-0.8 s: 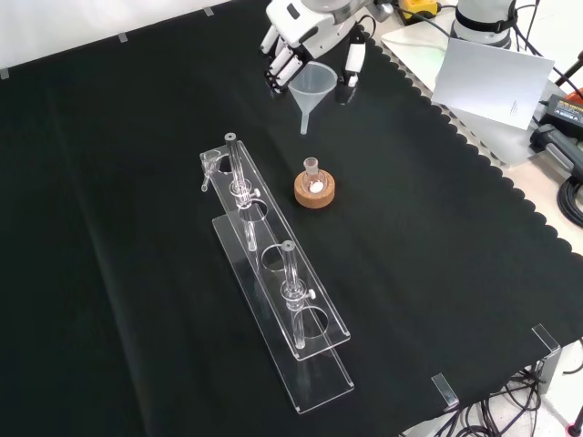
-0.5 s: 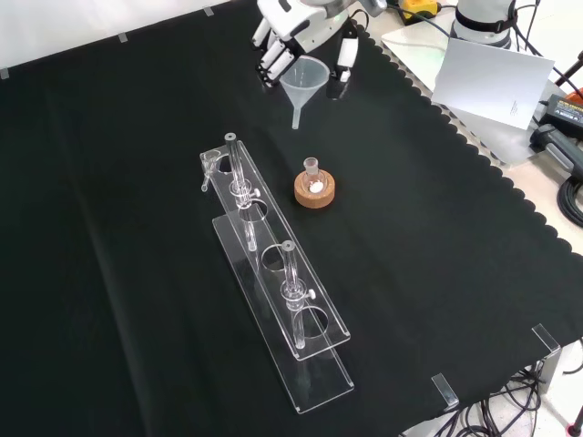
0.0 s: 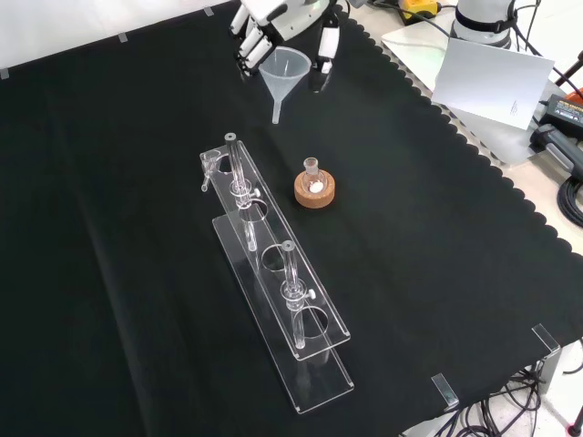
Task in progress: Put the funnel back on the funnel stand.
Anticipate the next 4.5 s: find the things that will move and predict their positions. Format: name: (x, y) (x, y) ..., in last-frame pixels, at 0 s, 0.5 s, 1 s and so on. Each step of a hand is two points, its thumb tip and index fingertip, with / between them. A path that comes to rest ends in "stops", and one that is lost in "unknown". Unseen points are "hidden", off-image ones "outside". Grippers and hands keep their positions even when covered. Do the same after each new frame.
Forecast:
translucent plastic funnel: (283, 76) (271, 66) (246, 95) (232, 109) (226, 116) (230, 126) (229, 136) (226, 143) (225, 154) (225, 154)
white robot hand: (316, 89)/(248, 78) (304, 82)/(233, 69) (284, 112)/(207, 101) (271, 125)/(193, 117) (265, 131)/(189, 125) (268, 139)/(193, 136) (267, 148)/(193, 148) (263, 153)/(189, 155) (268, 141)/(179, 140) (286, 105)/(195, 94)

